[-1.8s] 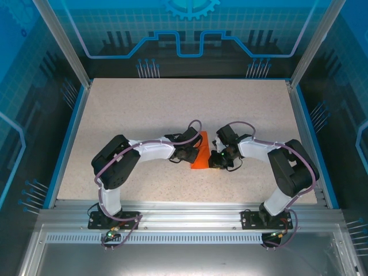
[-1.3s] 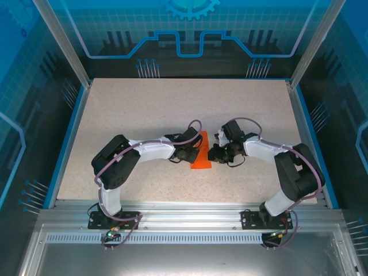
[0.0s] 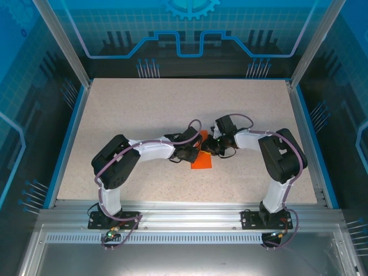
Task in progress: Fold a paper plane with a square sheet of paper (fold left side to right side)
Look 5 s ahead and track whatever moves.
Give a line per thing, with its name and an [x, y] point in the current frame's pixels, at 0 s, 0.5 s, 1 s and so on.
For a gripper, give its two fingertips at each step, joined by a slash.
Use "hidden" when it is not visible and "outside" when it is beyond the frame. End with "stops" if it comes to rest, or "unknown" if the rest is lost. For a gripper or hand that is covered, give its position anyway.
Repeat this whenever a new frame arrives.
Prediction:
robot's left gripper: [190, 155]/[191, 155] [189, 154]/[191, 155] [190, 151]/[195, 154] [196, 161]/[201, 163] [194, 165]/[198, 166] stops
robot's right gripper: [201, 150]/[203, 151] [202, 151]/[204, 152] [202, 151]/[204, 152] [202, 151]/[204, 152] [202, 151]/[204, 152] [203, 151]/[204, 151] [200, 156]/[201, 157] [197, 159]/[198, 159] [198, 158]/[199, 159] [201, 156]/[202, 157] [206, 152]/[208, 152]

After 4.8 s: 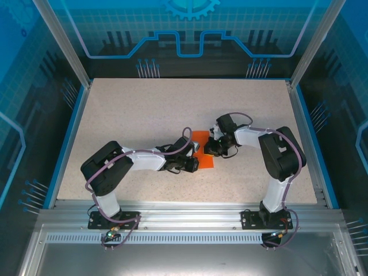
robot's left gripper: [194, 166]/[196, 167] [194, 166]/[196, 167] [194, 166]/[196, 167] [194, 166]/[196, 167] [200, 160]/[202, 161] [200, 159]/[202, 160] [197, 163]/[198, 164] [191, 169]/[192, 169] [181, 172]/[184, 172] [186, 152]/[194, 153] [190, 150]/[192, 150]
robot's right gripper: [205, 153]/[206, 154] [212, 147]/[213, 147] [212, 142]/[213, 142] [204, 152]/[205, 153] [204, 153]/[205, 153] [204, 153]/[206, 153] [204, 153]/[206, 153] [204, 153]/[206, 153] [203, 151]/[207, 151] [212, 142]/[223, 143] [207, 149]/[216, 151]

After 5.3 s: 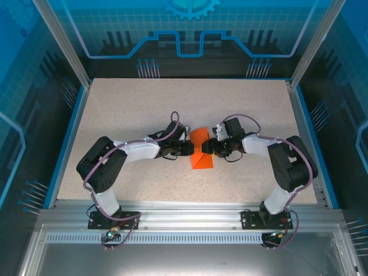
orange paper sheet: [201, 148] [203, 141] [211, 111] [201, 104] [193, 113] [184, 122] [181, 132] [187, 140] [192, 145] stops
robot's left gripper: [190, 150]/[193, 150] [177, 146]/[189, 146] [168, 129]/[181, 127] [188, 124]/[192, 124] [193, 124]/[194, 125] [184, 132]/[184, 132] [178, 146]/[179, 146] [184, 152]/[186, 154] [194, 143]/[206, 147] [171, 145]/[183, 141] [178, 149]/[188, 144]
robot's right gripper: [201, 151]/[208, 153] [202, 145]/[202, 145] [215, 110]/[215, 110] [203, 112]/[203, 112] [201, 114]/[201, 114] [213, 116]/[223, 115] [248, 138]/[269, 143] [251, 139]/[272, 144] [237, 139]/[255, 145] [200, 134]/[213, 137] [192, 131]/[204, 135]

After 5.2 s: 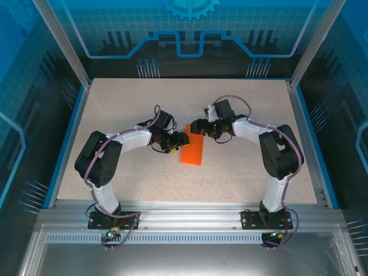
robot's left gripper: [178, 149]/[188, 144] [178, 150]/[188, 146] [182, 150]/[191, 146] [184, 149]/[187, 148] [184, 148]/[185, 147] [185, 148]/[186, 148] [185, 149]/[186, 148] [175, 147]/[183, 144] [191, 133]/[194, 131] [194, 141]/[196, 140] [194, 141]/[196, 141]
robot's right gripper: [191, 131]/[203, 134] [189, 131]/[202, 134] [190, 132]/[202, 134] [194, 134]/[207, 135] [192, 168]/[204, 157] [184, 171]/[192, 158] [186, 159]/[186, 159] [189, 164]/[189, 164] [190, 163]/[190, 163] [191, 164]/[191, 164] [196, 158]/[196, 158]

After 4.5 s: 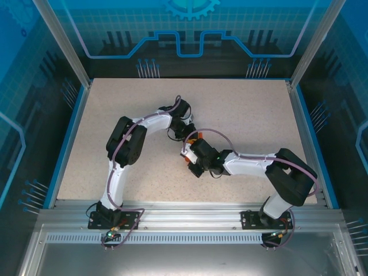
robot's right gripper: [191, 164]/[191, 164] [196, 158]/[196, 158] [196, 156]/[196, 156] [196, 157]/[196, 157] [196, 157]/[196, 157] [199, 154]/[199, 154] [201, 155]/[201, 155] stops

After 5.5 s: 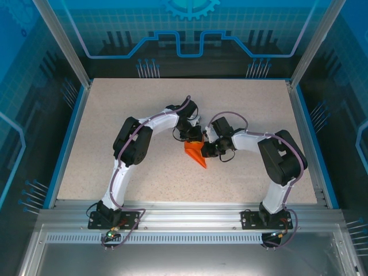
robot's left gripper: [198, 143]/[200, 143] [197, 142]/[201, 142] [189, 136]/[192, 135] [196, 150]/[198, 150] [194, 155]/[196, 155] [192, 157]/[194, 157] stops
robot's right gripper: [202, 155]/[202, 155] [202, 155]/[202, 155] [202, 155]/[202, 155] [202, 155]/[202, 155] [202, 155]/[202, 155] [201, 155]/[203, 155] [201, 155]/[205, 155] [199, 165]/[201, 165] [200, 169]/[203, 169] [203, 173]/[205, 173] [202, 165]/[203, 165]

